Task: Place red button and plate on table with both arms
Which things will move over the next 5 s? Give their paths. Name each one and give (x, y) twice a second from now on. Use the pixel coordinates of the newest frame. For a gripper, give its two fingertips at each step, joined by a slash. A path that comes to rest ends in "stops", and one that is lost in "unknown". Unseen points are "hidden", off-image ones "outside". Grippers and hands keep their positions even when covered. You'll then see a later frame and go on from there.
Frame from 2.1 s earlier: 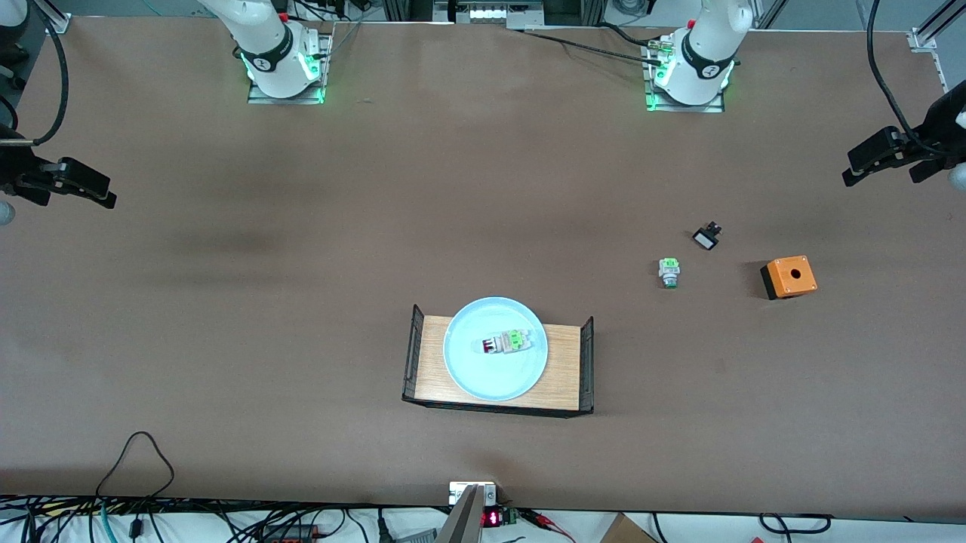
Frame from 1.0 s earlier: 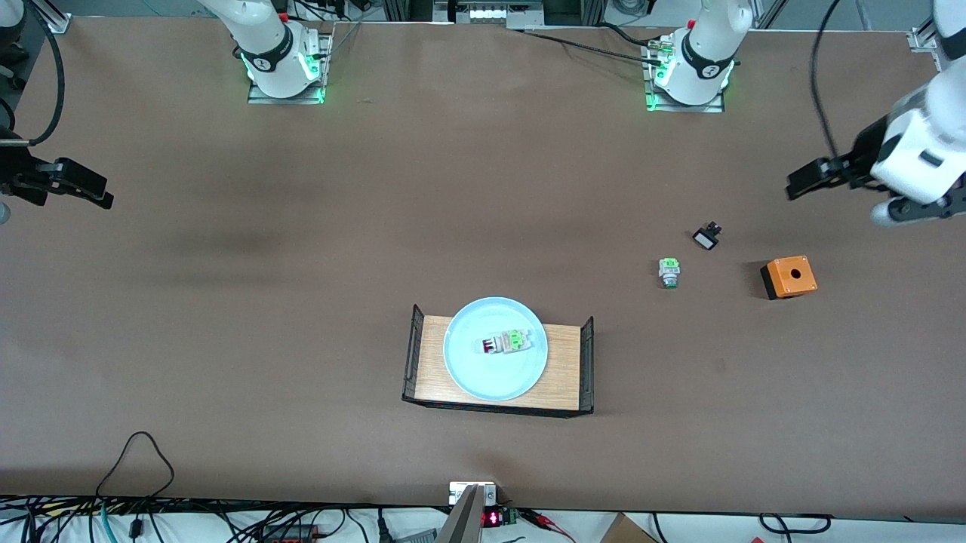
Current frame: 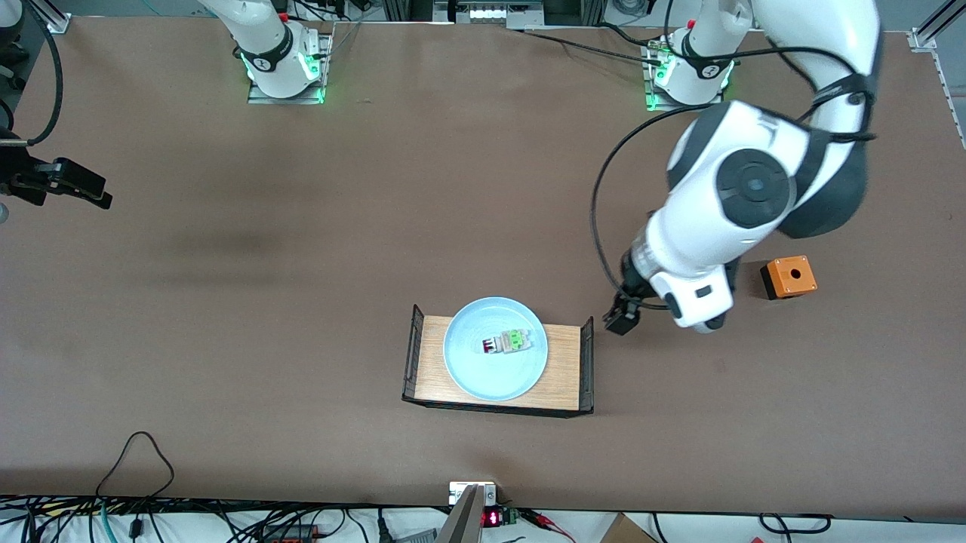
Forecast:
red push button: (507, 342) (507, 342) (507, 342) (507, 342) (507, 342) (507, 344) (513, 351) (539, 344) (601, 343) (677, 345) (711, 341)
robot's left gripper: (606, 320)/(621, 271) (547, 356)/(552, 308) (515, 354)/(523, 311) (508, 361)/(515, 319) (508, 362)/(515, 325) (507, 354)/(511, 335) (514, 361)/(517, 342) (533, 353)/(540, 332) (601, 359)/(613, 339) (674, 356)/(689, 341) (715, 346)/(732, 336)
robot's right gripper: (45, 200)/(106, 203) (45, 200)/(106, 203) (41, 199)/(102, 203) (41, 199)/(102, 203) (41, 199)/(101, 203) (41, 199)/(101, 203) (41, 199)/(101, 203) (43, 200)/(103, 204) (59, 211)/(118, 214) (109, 207)/(164, 221) (215, 196)/(267, 211)

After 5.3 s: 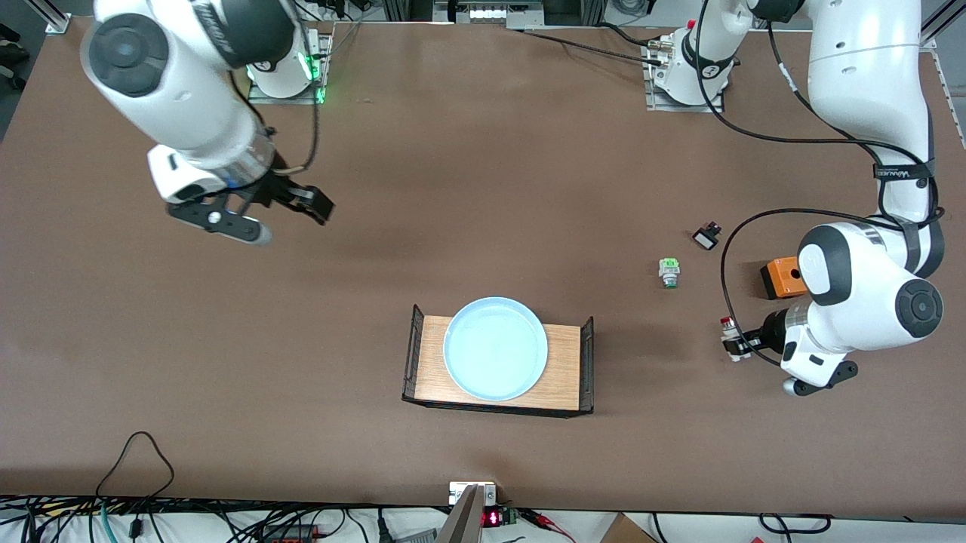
light blue plate: (495, 348) (495, 348) (495, 348) (495, 348) (495, 348) (495, 348) (495, 348) (495, 348) (498, 348) (501, 347) (473, 338)
robot's left gripper: (727, 346)/(744, 340) (731, 337)/(748, 334) (724, 336)/(741, 335) (721, 337)/(746, 336) (730, 344)/(768, 343) (765, 342)/(808, 339) (811, 308)/(862, 303) (836, 258)/(895, 257) (863, 220)/(928, 219) (856, 208)/(921, 210) (855, 207)/(920, 209)
robot's right gripper: (270, 203)/(320, 219) (358, 209)/(400, 234) (404, 230)/(438, 260) (428, 263)/(459, 294) (439, 286)/(466, 317) (442, 293)/(469, 324) (446, 299)/(471, 328) (453, 307)/(467, 324) (458, 313)/(463, 319) (464, 314)/(465, 315) (472, 292)/(473, 293)

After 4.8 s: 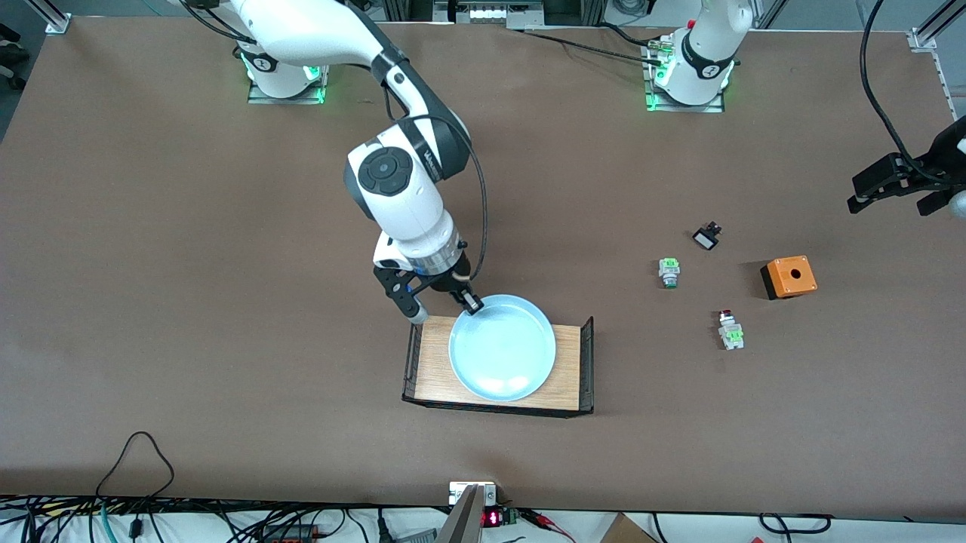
light blue plate: (503, 347) (436, 325) (369, 304) (296, 286) (258, 268) (230, 267) (244, 263) (254, 255) stops
robot's right gripper: (471, 309)/(471, 309) (447, 267)/(447, 268) (352, 253)/(353, 254) (231, 262)/(232, 263) (207, 253)/(209, 254) (180, 262)/(182, 263) (199, 263)/(200, 263) (211, 253)/(212, 253) (200, 252)/(219, 252) (183, 244)/(224, 248) (134, 233)/(183, 238)

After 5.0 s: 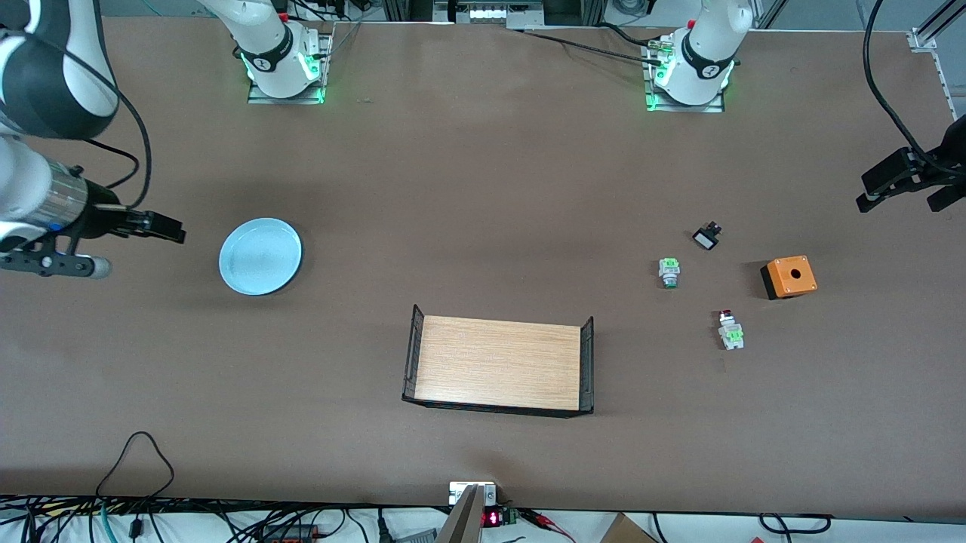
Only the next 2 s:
robot's right gripper: (131, 232)/(181, 238) (90, 224)/(147, 230) (59, 218)/(116, 227) (67, 205)/(122, 213) (65, 203)/(120, 210)

